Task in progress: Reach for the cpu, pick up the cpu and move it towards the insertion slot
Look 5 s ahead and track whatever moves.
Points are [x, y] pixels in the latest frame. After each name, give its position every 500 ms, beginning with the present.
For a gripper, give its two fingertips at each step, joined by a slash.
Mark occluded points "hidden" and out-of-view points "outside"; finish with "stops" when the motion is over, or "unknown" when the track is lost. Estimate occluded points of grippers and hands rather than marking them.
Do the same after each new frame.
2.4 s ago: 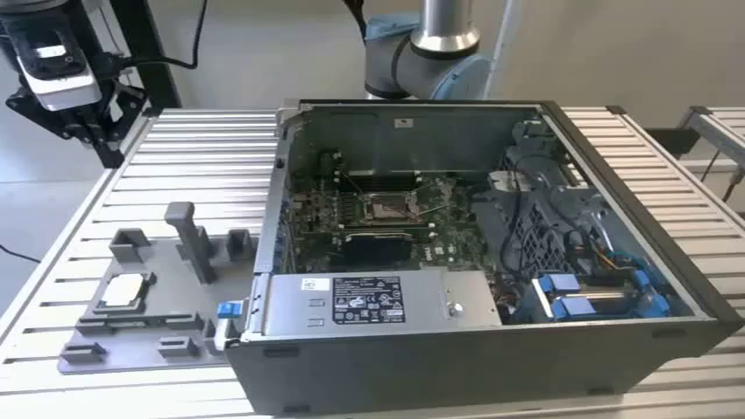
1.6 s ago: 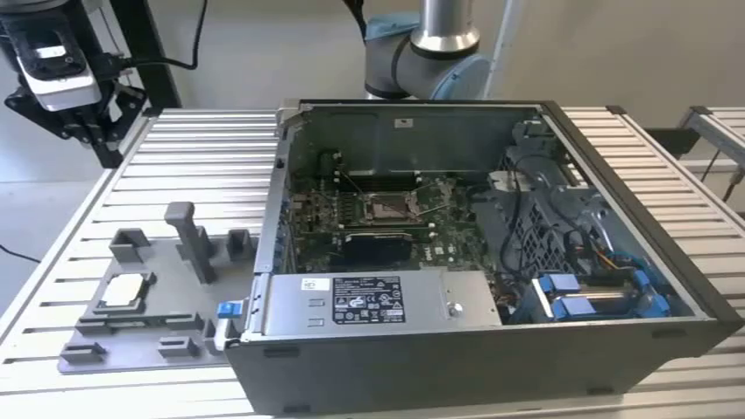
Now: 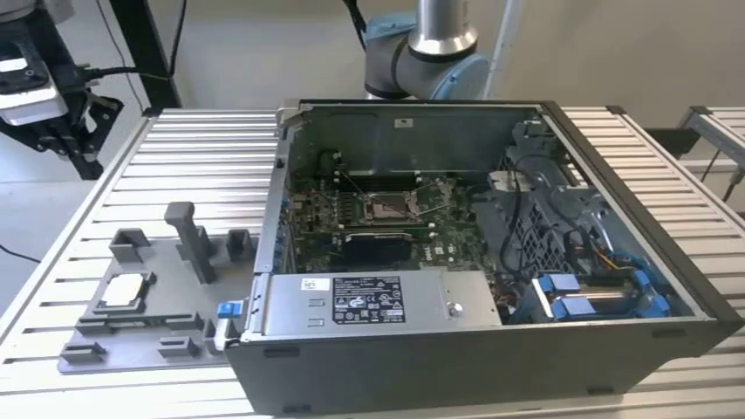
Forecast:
black two-finger gripper: [87, 178]/[98, 176] [81, 185]/[92, 182] [79, 192]/[90, 190] [80, 200]/[91, 198] [80, 207]/[91, 204] [78, 211]/[93, 208] [74, 211]/[97, 208] [69, 211]/[102, 208] [64, 211]/[106, 208] [65, 215]/[109, 212] [68, 220]/[112, 217]

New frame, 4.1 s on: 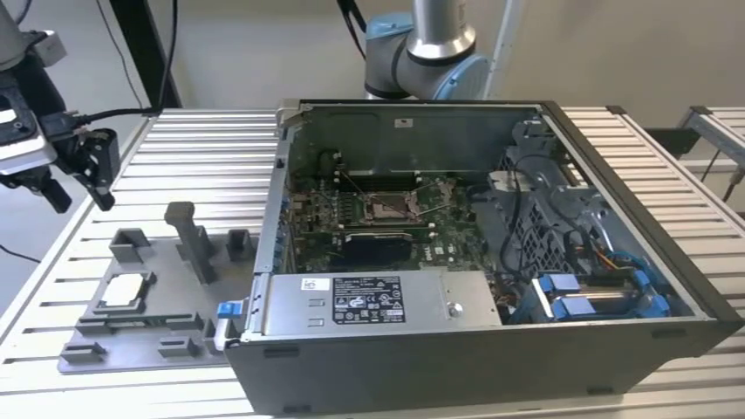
black two-finger gripper: [63, 211]/[107, 208] [66, 216]/[110, 213] [69, 221]/[113, 218] [72, 226]/[115, 223] [75, 231]/[118, 228] [79, 236]/[121, 233] [82, 240]/[124, 237] [84, 246]/[126, 243] [85, 252]/[129, 249] [86, 259]/[131, 256] [87, 267]/[132, 263]

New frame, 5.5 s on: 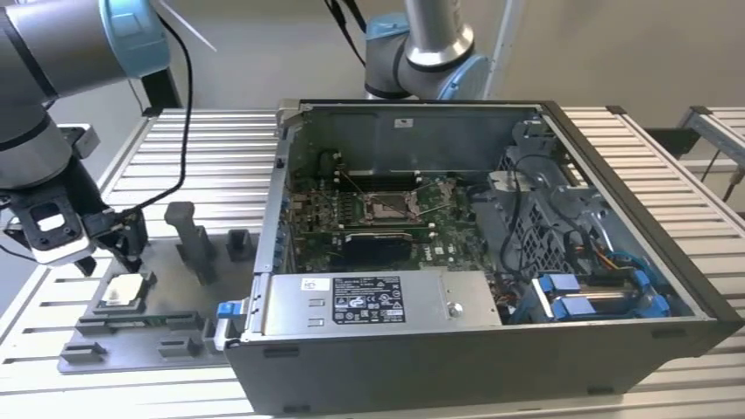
black two-finger gripper: [88, 275]/[134, 271] [91, 279]/[136, 276] [94, 283]/[139, 280] [96, 287]/[141, 284] [97, 289]/[142, 286] [98, 290]/[143, 287] stops

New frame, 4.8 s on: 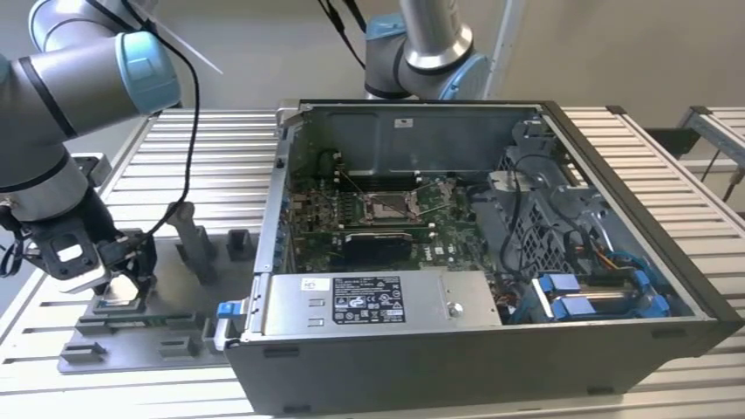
silver square CPU chip: [123, 290] [123, 290] [123, 289] [115, 279] [107, 269] [99, 260] [93, 253] [87, 247] [81, 240] [76, 233] [69, 226]
black two-finger gripper: [100, 294]/[144, 291] [103, 294]/[143, 291] [104, 292]/[141, 290] [97, 283]/[136, 281] [89, 274]/[129, 271] [83, 266]/[123, 263] [77, 258]/[118, 256] [71, 251]/[112, 248] [65, 243]/[107, 241] [59, 236]/[102, 233] [53, 228]/[97, 226]

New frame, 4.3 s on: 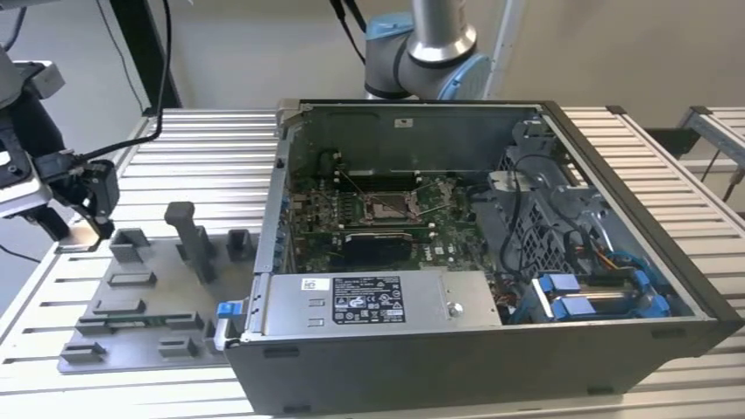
silver square CPU chip: [78, 236] [72, 229] [66, 222] [60, 215] [53, 207] [46, 197] [39, 188] [32, 178] [24, 169] stops
black two-finger gripper: [62, 239]/[104, 236] [56, 231]/[99, 229] [49, 224]/[94, 221] [43, 216]/[89, 214] [36, 208]/[84, 206] [29, 198]/[78, 196] [21, 188]/[72, 187] [13, 179]/[65, 177] [6, 169]/[59, 168] stops

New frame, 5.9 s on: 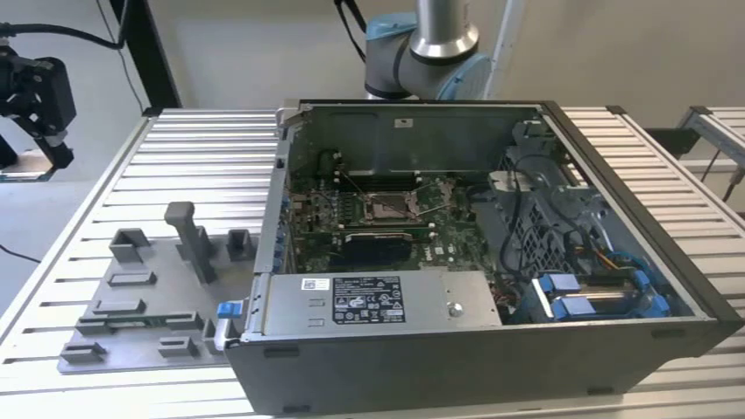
silver square CPU chip: [26, 166] [32, 166] [38, 166] [41, 165] [46, 165] [52, 165] [58, 165] [67, 165] [75, 165] [83, 164] [90, 164]
black two-finger gripper: [8, 165]/[61, 165] [13, 166]/[67, 165] [18, 166]/[72, 165] [21, 166]/[76, 165] [27, 166]/[81, 165] [32, 166]/[86, 165] [39, 166]/[93, 165] [46, 166]/[101, 165] [54, 166]/[108, 165] [62, 165]/[116, 164] [69, 165]/[122, 164]

